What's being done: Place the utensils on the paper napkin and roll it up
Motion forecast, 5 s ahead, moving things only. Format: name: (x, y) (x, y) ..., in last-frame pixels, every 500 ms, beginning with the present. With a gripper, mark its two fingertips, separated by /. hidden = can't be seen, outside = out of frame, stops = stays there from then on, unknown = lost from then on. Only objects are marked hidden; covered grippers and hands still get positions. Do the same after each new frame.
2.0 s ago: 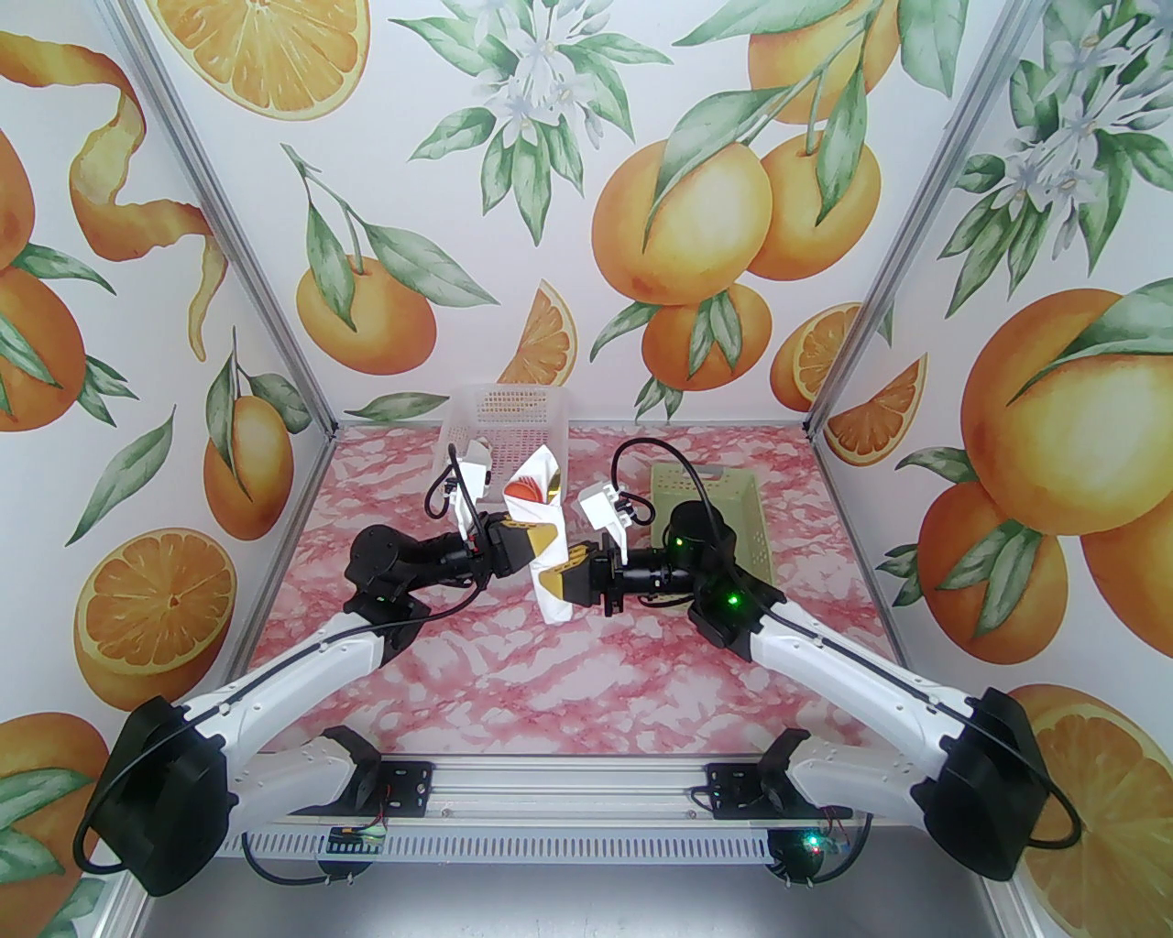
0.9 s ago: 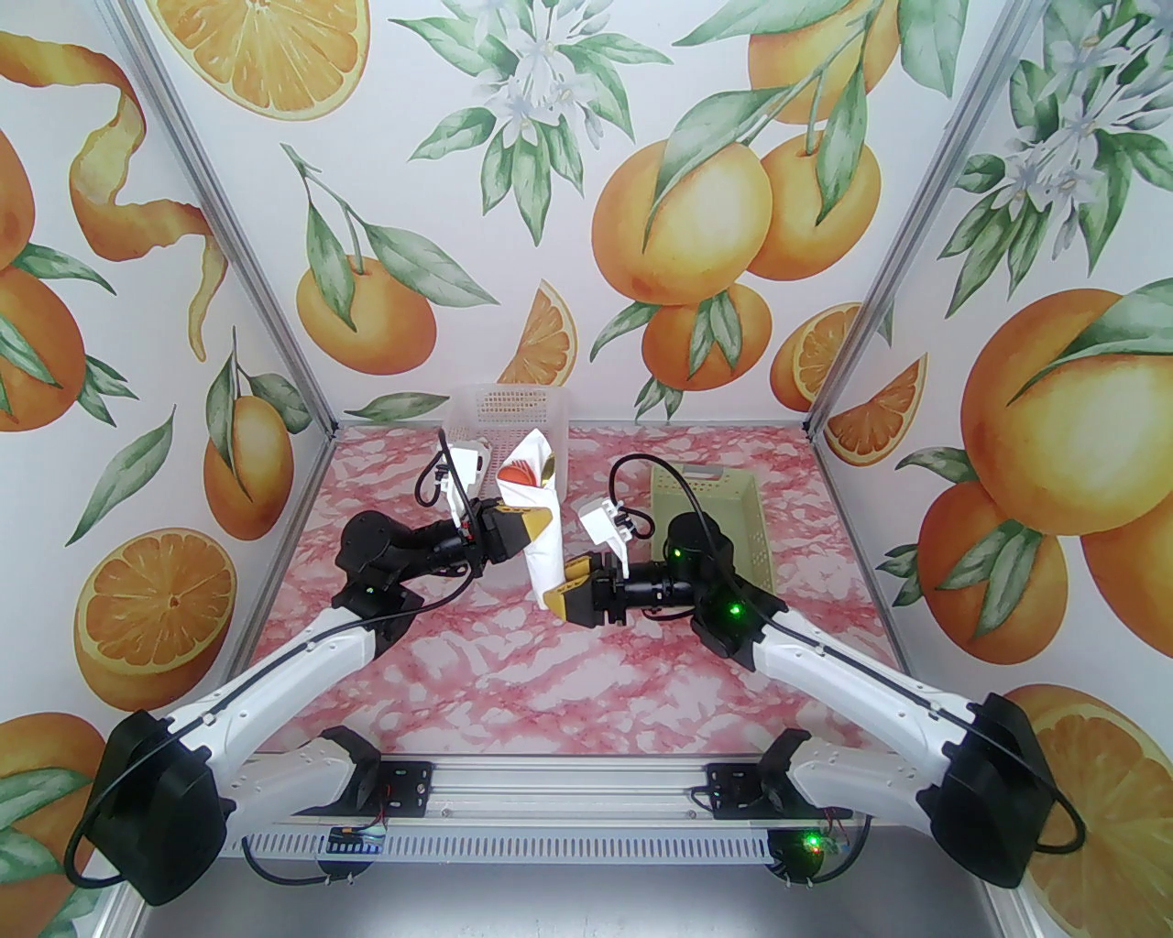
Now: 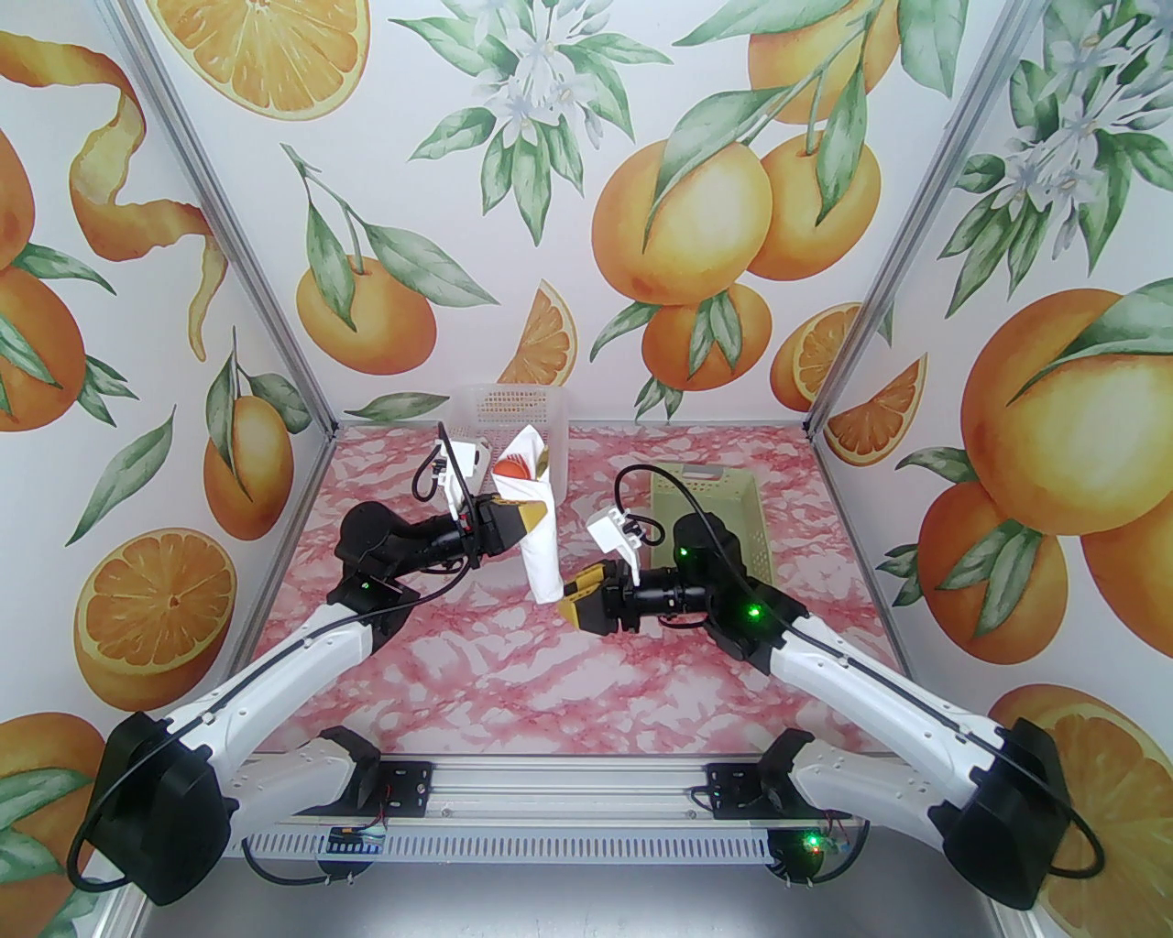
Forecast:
white napkin roll with utensils: (531, 511) (533, 511) (533, 512) (533, 514) (529, 516) (526, 517) (527, 516) (515, 493) (505, 458) (507, 428) (516, 430)
left gripper: (546, 507)/(543, 502) (546, 509)/(543, 502) (546, 511)/(543, 504) (528, 519)/(521, 503) (522, 536)/(512, 514) (534, 540)/(526, 526) (538, 532)/(533, 524) (526, 507)/(523, 501) (515, 468)/(511, 463) (515, 431)/(511, 427) (523, 429)/(520, 425)
right gripper: (557, 605)/(565, 584) (541, 586)/(556, 557) (529, 571)/(545, 548) (528, 568)/(537, 561) (524, 570)/(533, 562) (520, 572)/(530, 562) (521, 571)/(531, 562) (543, 564)/(552, 550) (579, 557)/(588, 540) (612, 554)/(623, 542) (625, 554)/(635, 544)

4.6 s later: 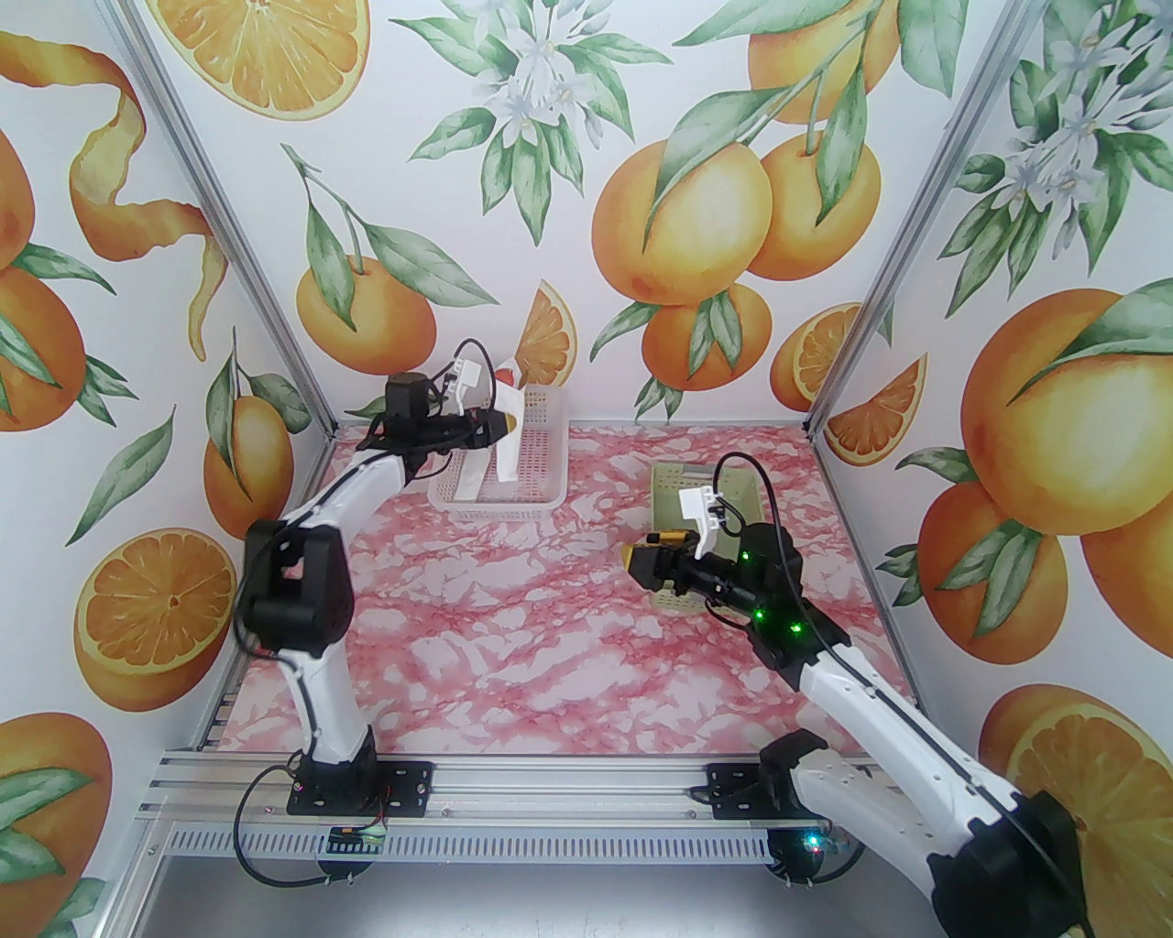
white napkin roll with utensils: (508, 420) (519, 433) (526, 449) (528, 461) (534, 465) stops
left gripper: (515, 421)/(511, 418) (525, 432)/(523, 428) (531, 447)/(530, 443) (533, 461)/(531, 458) (538, 466)/(536, 462) (543, 470)/(541, 461) (544, 470)/(543, 459) (540, 469)/(539, 458) (534, 468)/(532, 457) (527, 467)/(526, 456) (523, 467)/(521, 455)

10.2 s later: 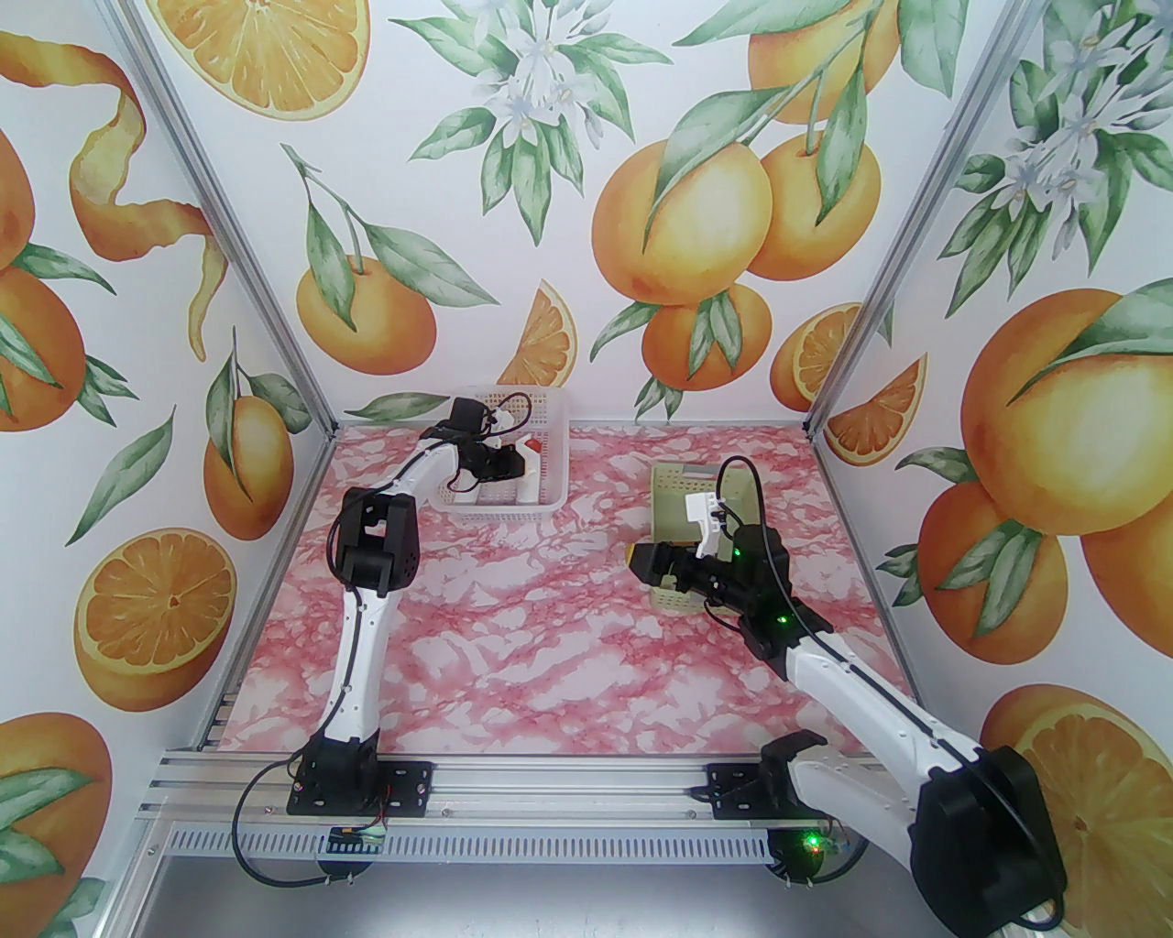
left gripper: (524, 471)/(522, 460) (524, 465)/(522, 452) (530, 458)/(528, 445) (535, 462)/(533, 451) (524, 468)/(523, 457) (519, 472)/(518, 461) (519, 473)/(517, 460) (513, 460)/(511, 447) (493, 466)/(488, 451) (453, 492)/(445, 479) (446, 508)/(431, 502)
right gripper: (625, 551)/(636, 542) (625, 551)/(636, 542) (625, 551)/(636, 542) (625, 551)/(636, 542) (625, 551)/(636, 542) (625, 551)/(636, 542) (625, 551)/(636, 542) (626, 549)/(637, 539) (663, 536)/(675, 527) (707, 526)/(720, 518) (705, 527)/(721, 522)

